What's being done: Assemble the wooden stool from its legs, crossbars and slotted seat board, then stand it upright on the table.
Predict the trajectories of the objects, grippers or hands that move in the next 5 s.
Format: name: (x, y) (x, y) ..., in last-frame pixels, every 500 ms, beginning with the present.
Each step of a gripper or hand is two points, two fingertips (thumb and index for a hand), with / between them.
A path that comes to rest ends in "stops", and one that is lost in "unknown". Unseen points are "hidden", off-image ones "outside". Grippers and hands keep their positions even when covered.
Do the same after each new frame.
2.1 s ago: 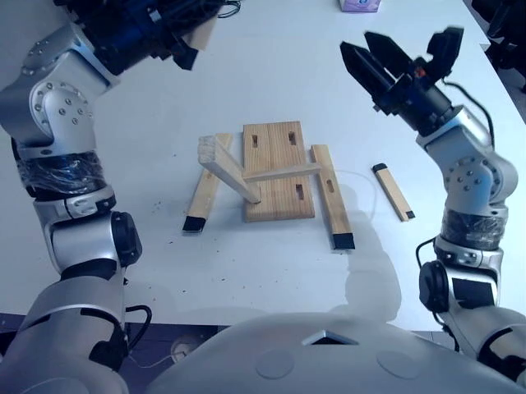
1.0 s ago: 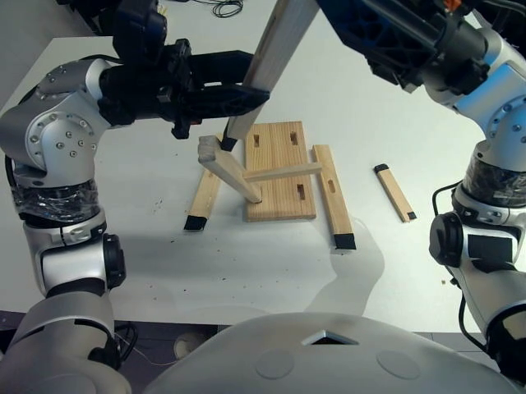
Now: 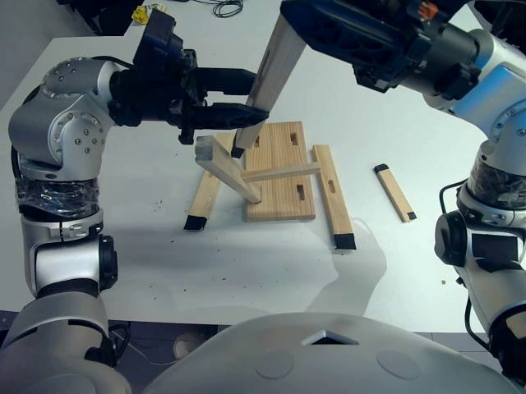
wooden stool leg: (274, 71) (279, 60) (297, 57) (331, 74) (358, 115) (357, 142) (350, 153) (352, 150) (346, 151) (337, 154) (332, 155)
left gripper: (263, 77)/(270, 114) (254, 69)/(261, 107) (232, 51)/(244, 89) (180, 22)/(204, 59) (131, 31)/(163, 54) (124, 55)/(156, 68) (126, 57)/(159, 69) (129, 66)/(163, 77) (137, 67)/(171, 80) (168, 63)/(204, 78) (189, 54)/(229, 70)
right gripper: (280, 7)/(295, 0) (305, 19)/(317, 1) (322, 19)/(333, 12) (342, 62)/(349, 43) (359, 118)/(362, 94) (360, 146)/(358, 121) (353, 156)/(349, 131) (353, 153)/(349, 128) (346, 156)/(341, 131) (337, 161)/(332, 136) (331, 162)/(325, 137)

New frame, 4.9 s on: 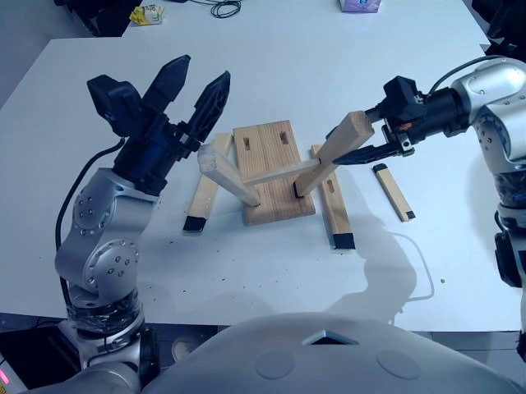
slotted wooden seat board: (272, 171) (269, 171) (260, 165) (257, 162) (255, 157) (250, 154) (248, 155) (241, 158) (238, 165) (242, 160) (246, 157)
wooden stool leg: (228, 175) (227, 175) (212, 168) (209, 159) (201, 151) (190, 145) (187, 147) (178, 152) (177, 160) (184, 153) (195, 148)
short wooden crossbar: (281, 172) (280, 171) (266, 165) (263, 160) (255, 153) (245, 149) (242, 150) (234, 155) (232, 162) (238, 157) (246, 152)
wooden stool leg: (333, 155) (330, 153) (316, 149) (314, 146) (304, 141) (292, 137) (289, 137) (281, 140) (284, 147) (289, 142) (297, 139)
black-tipped wooden stool leg: (209, 181) (207, 181) (204, 181) (203, 181) (203, 181) (203, 181) (202, 182) (199, 183) (194, 185) stops
left gripper: (189, 55)/(228, 71) (189, 49)/(232, 65) (118, 17)/(165, 19) (217, 51)/(247, 57) (245, 92)/(260, 95) (245, 117)/(251, 115) (252, 138)/(258, 135) (254, 134)/(260, 131) outside (116, 101)/(121, 98) (148, 113)/(154, 111)
right gripper: (332, 163)/(326, 137) (329, 160)/(322, 136) (313, 157)/(307, 133) (310, 154)/(307, 130) (298, 148)/(297, 125) (286, 144)/(284, 120) (283, 144)/(282, 120) (276, 148)/(274, 124) (278, 156)/(275, 131) (283, 150)/(282, 126) (293, 146)/(290, 122)
human hand: outside outside (511, 49)/(518, 54) (509, 51)/(516, 56) (504, 53)/(511, 57) (503, 55)/(511, 58) (501, 56)/(509, 59) (498, 56)/(506, 60) (497, 56)/(506, 59) (498, 56)/(507, 60) (501, 54)/(510, 58)

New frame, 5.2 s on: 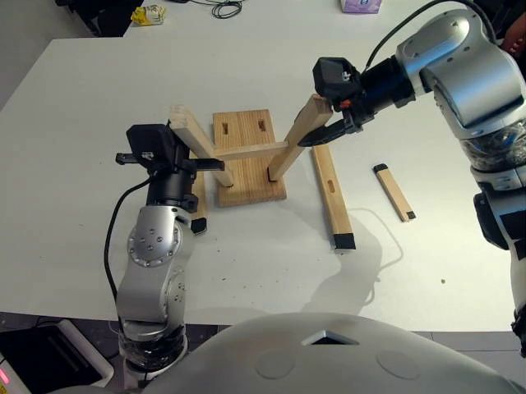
wooden stool leg: (201, 145) (198, 152) (188, 155) (189, 156) (195, 157) (196, 157) (196, 157) (196, 158) stops
short wooden crossbar: (251, 151) (248, 154) (240, 157) (241, 158) (246, 158) (247, 158) (247, 158) (247, 158) (247, 159) (244, 162) (237, 158)
wooden stool leg: (301, 138) (297, 138) (289, 140) (290, 140) (294, 140) (295, 140) (296, 140) (297, 144) (295, 144) (292, 147) (274, 139)
left gripper: (170, 121)/(176, 120) (173, 141)/(180, 140) (167, 140)/(179, 140) (153, 102)/(170, 103) (142, 44)/(160, 45) (111, 0)/(136, 0) (187, 43)/(195, 42) (159, 15)/(165, 12) (139, 131)/(144, 130) (207, 181)/(210, 183) (223, 169)/(225, 171)
right gripper: (298, 144)/(294, 121) (290, 147)/(287, 123) (274, 141)/(276, 111) (262, 106)/(276, 75) (256, 55)/(281, 30) (300, 0)/(316, 0) (254, 62)/(257, 58) (262, 5)/(266, 2) (305, 94)/(306, 91) (284, 142)/(285, 138) (279, 144)/(280, 141)
human hand: (503, 53)/(511, 57) (501, 59)/(510, 64) (501, 60)/(509, 64) (501, 61)/(509, 64) (501, 61)/(509, 64) (502, 64)/(510, 67) (502, 65)/(510, 67) (504, 66)/(512, 68) outside outside outside

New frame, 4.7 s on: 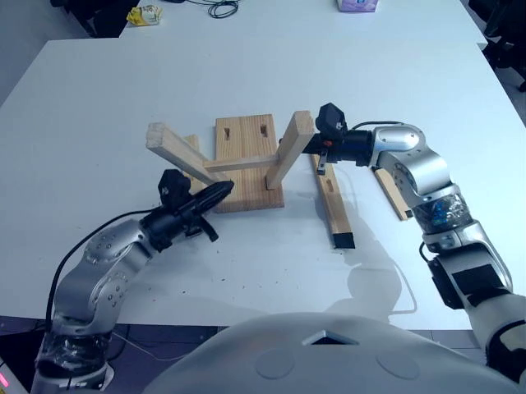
slotted wooden seat board: (247, 162) (257, 166) (266, 170) (274, 173) (275, 171) (268, 169) (259, 172) (258, 182) (261, 181) (265, 177) (266, 176)
wooden stool leg: (188, 158) (196, 162) (204, 165) (211, 168) (209, 163) (196, 135) (191, 103) (201, 102) (216, 95) stops
short wooden crossbar: (242, 163) (235, 154) (228, 145) (223, 138) (223, 135) (223, 119) (230, 102) (243, 108) (257, 106) (256, 102) (256, 102)
wooden stool leg: (290, 149) (263, 132) (236, 115) (214, 102) (218, 98) (235, 86) (264, 80) (282, 92) (298, 94) (296, 88) (295, 87)
black-tipped wooden stool leg: (194, 185) (194, 185) (194, 185) (194, 185) (194, 185) (190, 184) (183, 183) stops
black-tipped wooden stool leg: (334, 196) (335, 199) (337, 202) (339, 204) stops
left gripper: (231, 181)/(233, 184) (217, 160)/(220, 162) (204, 139)/(207, 141) (199, 144)/(202, 146) (227, 205)/(229, 207) (237, 189)/(239, 191) (225, 175)/(227, 177) (223, 177)/(225, 179) (228, 170)/(230, 173) (211, 162)/(219, 166) (167, 135)/(182, 130)
right gripper: (279, 143)/(279, 140) (280, 145)/(281, 141) (281, 146)/(282, 143) (291, 143)/(292, 140) (319, 134)/(320, 132) (311, 151)/(312, 148) (298, 175)/(299, 173) (293, 198)/(294, 196) (293, 198)/(293, 196) (303, 173)/(307, 165) (366, 150)/(382, 141)

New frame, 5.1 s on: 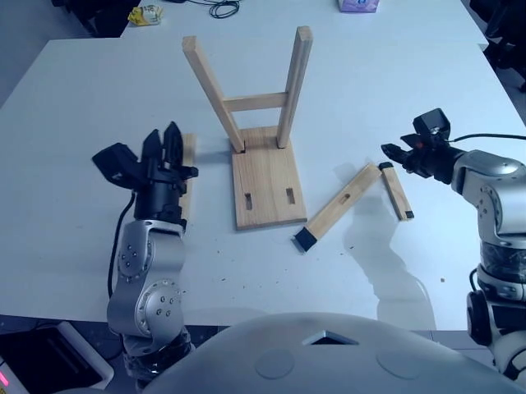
short black-tipped wooden crossbar: (397, 191) (397, 191) (397, 191) (397, 191) (399, 188) (399, 162) (361, 48) (311, 27) (287, 50) (278, 73) (274, 93)
left gripper: (157, 129)/(173, 121) (117, 151)/(132, 139) (129, 158)/(143, 146) (132, 155)/(148, 144) (131, 145)/(146, 134) (145, 97)/(160, 88) outside (254, 34)/(270, 49) (263, 44)/(274, 66) (271, 49)/(278, 74) (269, 55)/(273, 70)
right gripper: (381, 146)/(400, 137) (390, 145)/(400, 140) (391, 169)/(400, 163) (390, 190)/(398, 183) (389, 190)/(402, 185) (390, 165)/(404, 163) (349, 47)/(362, 47) (300, 27)/(311, 14) (287, 64)/(294, 40) (287, 95)/(290, 69) (282, 113)/(285, 88)

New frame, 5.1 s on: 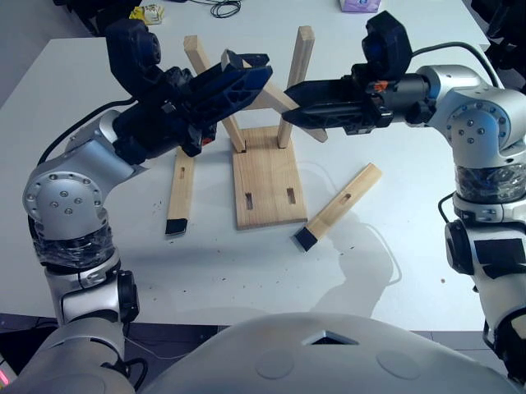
black-tipped wooden stool leg: (182, 183) (182, 183) (182, 183) (182, 183) (182, 183) (184, 187) (190, 196) stops
short black-tipped wooden crossbar: (274, 96) (274, 107) (236, 140) (167, 151) (157, 151) (167, 161) (175, 170) (178, 172) (181, 174) (178, 174) (175, 171)
left gripper: (268, 57)/(272, 69) (267, 69)/(271, 80) (234, 114)/(239, 128) (171, 133)/(176, 148) (161, 134)/(166, 148) (172, 145)/(176, 159) (181, 153)/(184, 168) (185, 156)/(187, 171) (189, 161)/(191, 176) (188, 165)/(190, 181) (183, 157)/(187, 177)
right gripper: (281, 116)/(284, 91) (279, 126)/(277, 98) (318, 113)/(322, 81) (355, 78)/(371, 49) (352, 82)/(367, 53) (349, 83)/(364, 54) (346, 84)/(361, 55) (338, 95)/(353, 66) (335, 94)/(350, 67) (334, 92)/(350, 65) (339, 94)/(355, 71)

